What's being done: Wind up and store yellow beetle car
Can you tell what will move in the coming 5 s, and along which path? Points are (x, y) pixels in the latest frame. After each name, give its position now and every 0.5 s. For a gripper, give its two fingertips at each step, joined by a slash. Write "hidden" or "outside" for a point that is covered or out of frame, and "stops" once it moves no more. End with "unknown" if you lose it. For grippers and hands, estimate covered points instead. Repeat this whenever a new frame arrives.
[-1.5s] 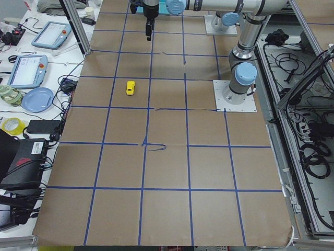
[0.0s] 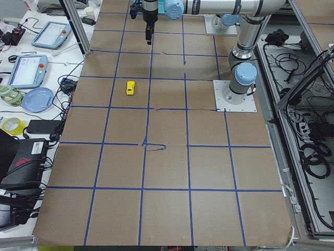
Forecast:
robot's left gripper: (150, 45)/(152, 34) (150, 46)/(152, 35) (150, 47)/(152, 37) (150, 49)/(151, 38) (150, 51)/(147, 41) (142, 58)/(133, 50) (134, 70)/(123, 63) (135, 78)/(123, 73) (137, 85)/(125, 81) (138, 88)/(126, 85) (138, 89)/(126, 86)

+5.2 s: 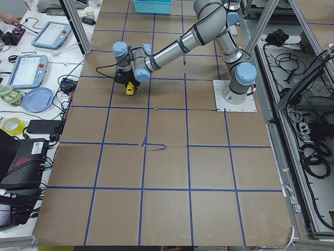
robot's left gripper: (137, 89)/(126, 86) (132, 88)/(126, 86) (131, 86)/(125, 85) (132, 84)/(125, 84) (132, 84)/(126, 84) (134, 85)/(127, 85) (134, 86)/(128, 85) (134, 87)/(128, 86) (134, 88)/(128, 88) (134, 90)/(127, 89) (134, 91)/(127, 91)

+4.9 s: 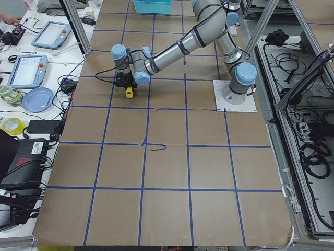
yellow toy beetle car: (129, 91) (130, 92) (130, 94) (130, 96) (130, 97) (131, 93) (133, 77) hidden hidden hidden hidden
robot's left gripper: (134, 91)/(127, 90) (134, 92)/(128, 91) (134, 93)/(127, 93) (134, 95)/(127, 94) (134, 97)/(128, 97) (134, 94)/(124, 94) (134, 83)/(121, 81) (135, 67)/(124, 59) (137, 59)/(133, 48) (140, 52)/(139, 41) (143, 49)/(143, 38)

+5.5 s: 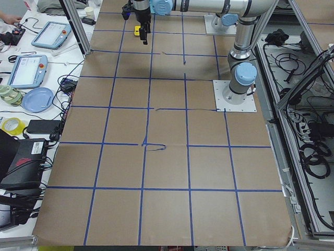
yellow toy beetle car: (137, 31) (137, 31) (137, 31) (137, 31) (137, 31) (136, 28) (136, 22) hidden hidden hidden hidden
robot's right gripper: (146, 8)/(138, 2) (144, 19)/(134, 16) (142, 27)/(132, 25) (142, 32)/(132, 30) (141, 32)/(133, 31) (139, 32)/(134, 31) (138, 25)/(133, 24) (143, 2)/(138, 1) outside outside (155, 3)/(151, 2)

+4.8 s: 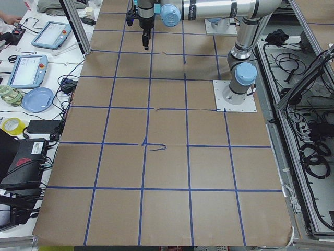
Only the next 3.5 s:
robot's right gripper: outside (156, 4)/(152, 3) (158, 0)/outside outside outside outside outside outside

